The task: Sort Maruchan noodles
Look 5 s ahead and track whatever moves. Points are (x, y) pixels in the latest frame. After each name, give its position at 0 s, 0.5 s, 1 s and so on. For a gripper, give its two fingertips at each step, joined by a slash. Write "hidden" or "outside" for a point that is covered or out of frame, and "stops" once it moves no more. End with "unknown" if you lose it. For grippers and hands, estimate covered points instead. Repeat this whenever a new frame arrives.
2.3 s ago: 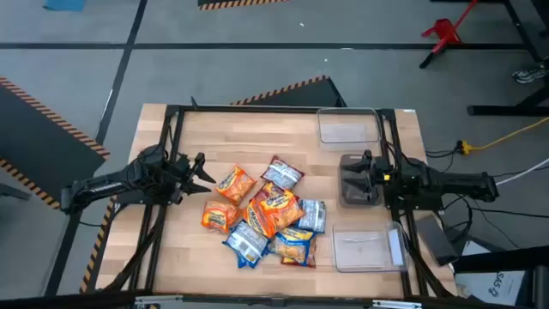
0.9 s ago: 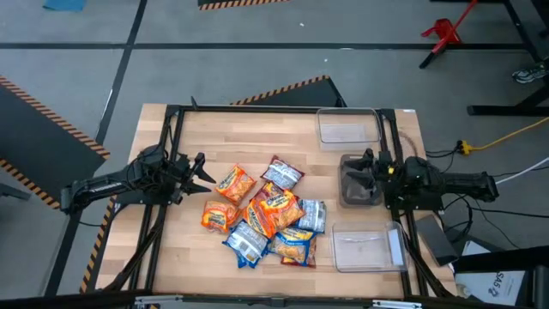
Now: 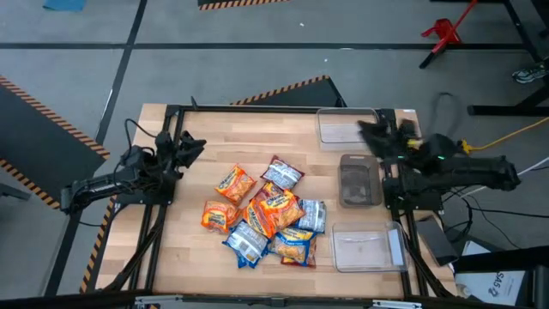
orange snack bag: (282, 210) (282, 210) (282, 210) (282, 211) (282, 213) (282, 214) (304, 211) (326, 207) (355, 220) (390, 245) (387, 243)
robot's left gripper: (205, 141)/(203, 147) (201, 138)/(198, 143) (197, 133)/(194, 138) (197, 136)/(194, 141) (199, 136)/(196, 142) (200, 136)/(197, 141) (201, 136)/(198, 141) (203, 137)/(200, 142) (205, 136)/(203, 140) stops
robot's right gripper: (355, 133)/(354, 125) (291, 171)/(295, 161) (286, 183)/(291, 174) (295, 198)/(306, 184) (286, 208)/(294, 195) (288, 210)/(291, 205) (288, 205)/(288, 205) (317, 201)/(317, 201) (361, 227)/(361, 227) (390, 243)/(390, 243) (388, 241)/(388, 241)

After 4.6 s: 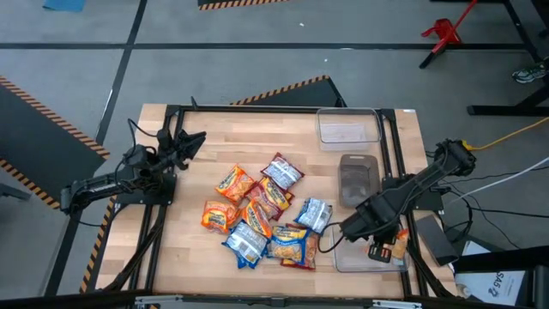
orange snack bag: (390, 245) (382, 244) (364, 248) stops
blue snack bag: (313, 215) (313, 215) (313, 215) (313, 215) (313, 215) (313, 215) (313, 215) (313, 216) (313, 218) (310, 213) (313, 198)
robot's right gripper: (391, 242)/(391, 242) (386, 243)/(386, 243) (380, 248)/(381, 242) (379, 251)/(380, 239) (365, 251)/(367, 239) (313, 201)/(318, 190) (312, 213)/(317, 192) (314, 214)/(319, 196) (311, 216)/(315, 205) (311, 208)/(311, 208) (309, 192)/(309, 192)

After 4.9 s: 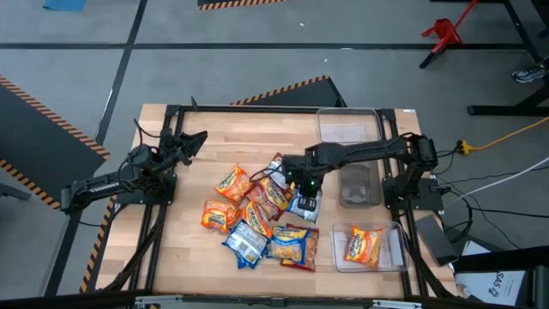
blue snack bag: (305, 203) (349, 176) (351, 179) (353, 182) stops
dark red and yellow snack bag: (269, 197) (269, 197) (269, 197) (269, 197) (269, 197) (269, 197) (269, 198) (268, 198) (268, 194) (274, 177) (317, 127)
robot's right gripper: (305, 197)/(305, 197) (352, 169)/(352, 169) (360, 175)/(360, 175) (358, 183)/(357, 173) (309, 169)/(313, 155) (285, 193)/(289, 179) (273, 197)/(281, 186) (267, 199)/(274, 190) (271, 196)/(271, 195) (278, 170)/(278, 170) (323, 121)/(323, 121)

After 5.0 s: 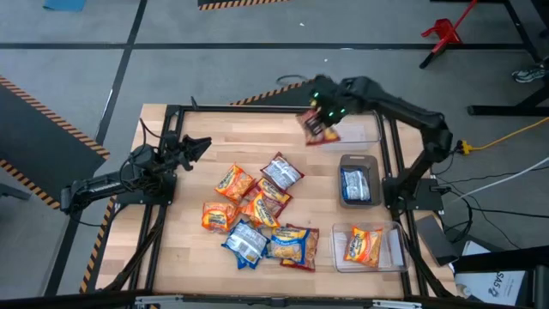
dark red and yellow snack bag: (317, 127) (349, 128) (355, 127) stops
dark red bag with white label: (282, 173) (282, 173) (282, 173) (282, 173) (282, 173) (282, 173) (282, 173) (281, 172) (280, 171) (279, 163) (305, 126)
robot's right gripper: (323, 121)/(323, 121) (354, 122)/(354, 122) (361, 121)/(361, 121) (361, 122)/(362, 122) (343, 116)/(352, 114) (297, 156)/(304, 147) (278, 184)/(289, 168) (281, 181)/(293, 167) (284, 177)/(288, 173) (283, 165)/(283, 165) (309, 128)/(309, 128)

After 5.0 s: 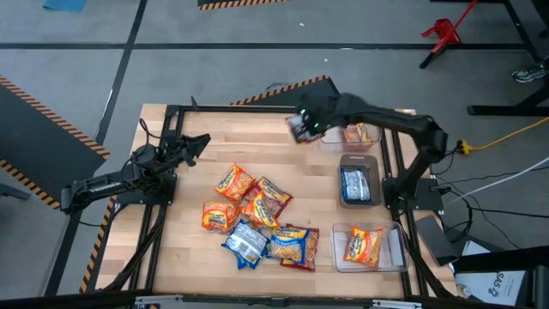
dark red bag with white label: (305, 126) (335, 117) (335, 126) (333, 131) stops
dark red and yellow snack bag: (269, 198) (269, 198) (269, 198) (269, 198) (269, 198) (269, 198) (269, 198) (268, 198) (276, 184) (286, 167) (295, 152)
robot's right gripper: (309, 128)/(309, 128) (339, 117)/(339, 117) (336, 130)/(336, 130) (334, 130)/(336, 130) (310, 126)/(320, 124) (279, 181)/(286, 172) (274, 197)/(283, 186) (278, 193)/(279, 192) (281, 183)/(281, 183) (291, 158)/(291, 158) (296, 152)/(296, 152)

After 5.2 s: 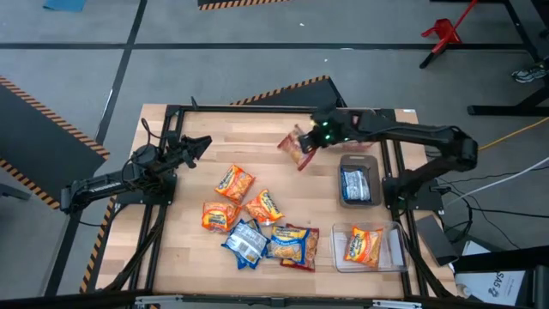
dark red and yellow snack bag: (298, 147) (330, 136) (350, 129) (352, 130) stops
robot's right gripper: (304, 141)/(304, 141) (342, 114)/(342, 114) (353, 118)/(353, 118) (359, 117)/(359, 117) (360, 124)/(364, 124) (349, 118)/(356, 118) (289, 159)/(293, 156) (275, 197)/(285, 191) (261, 206)/(272, 199) (265, 210)/(271, 206) (269, 201)/(269, 200)

